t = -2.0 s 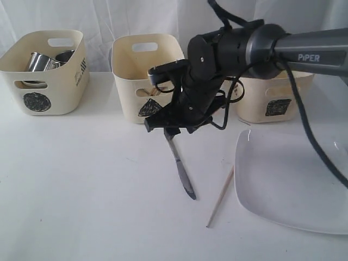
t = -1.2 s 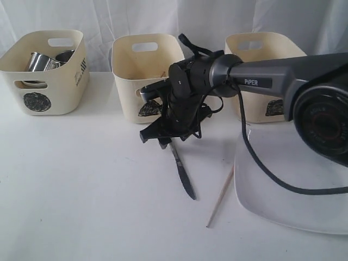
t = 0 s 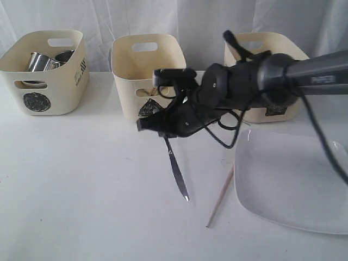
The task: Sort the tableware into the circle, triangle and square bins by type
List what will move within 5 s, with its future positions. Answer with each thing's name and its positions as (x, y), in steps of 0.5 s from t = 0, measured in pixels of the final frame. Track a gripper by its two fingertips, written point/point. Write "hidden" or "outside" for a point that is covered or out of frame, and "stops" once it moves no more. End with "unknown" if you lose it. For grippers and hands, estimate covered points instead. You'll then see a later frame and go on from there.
metal table knife: (173, 160) (194, 64) (177, 26) hidden hidden hidden hidden hidden hidden hidden hidden
wooden chopstick: (221, 195) (221, 195) (221, 195) (221, 195) (221, 195) (221, 195) (221, 195) (221, 195) (221, 195) (221, 195) (209, 191)
black robot gripper: (164, 137)/(169, 136) (194, 50)/(200, 50) (182, 15)/(186, 17) (175, 26)/(184, 27) (184, 33)/(198, 34) (204, 83)/(219, 83) (196, 142)/(213, 141) (186, 182)/(210, 183) (200, 193)/(229, 200) (202, 197)/(229, 206) (204, 201)/(210, 202)

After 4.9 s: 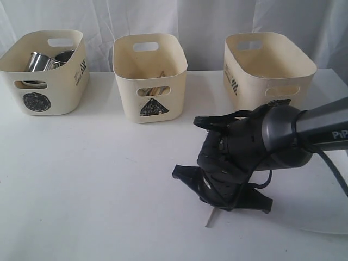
wooden chopstick: (221, 195) (164, 174) (173, 91) (172, 30) (157, 34) (145, 85) stops
white square plate: (294, 181) (294, 181) (294, 181) (294, 181) (294, 181) (294, 181) (294, 181) (294, 181) (296, 178) (287, 178) (264, 153)
black robot gripper: (215, 204)/(221, 206) (160, 188)/(166, 189) (172, 110)/(177, 112) (171, 53)/(177, 54) (175, 52)/(183, 53) (210, 88)/(227, 91) (223, 141)/(236, 147) (235, 195)/(246, 203) (254, 215)/(257, 221) (254, 214)/(256, 219) (254, 164)/(250, 170)

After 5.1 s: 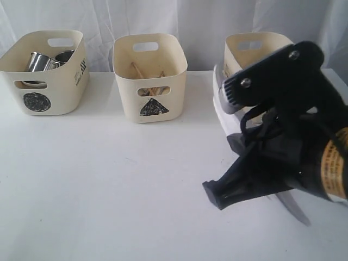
white square plate: (259, 147) (271, 77) (292, 30) (263, 30) (259, 36) (257, 43) (246, 67) stops
black robot gripper: (254, 152)/(249, 157) (273, 88)/(268, 94) (289, 22)/(283, 26) (260, 18)/(254, 21) (255, 24)/(249, 27) (254, 31)/(248, 34) (251, 29)/(235, 35) (266, 35)/(257, 47) outside outside outside

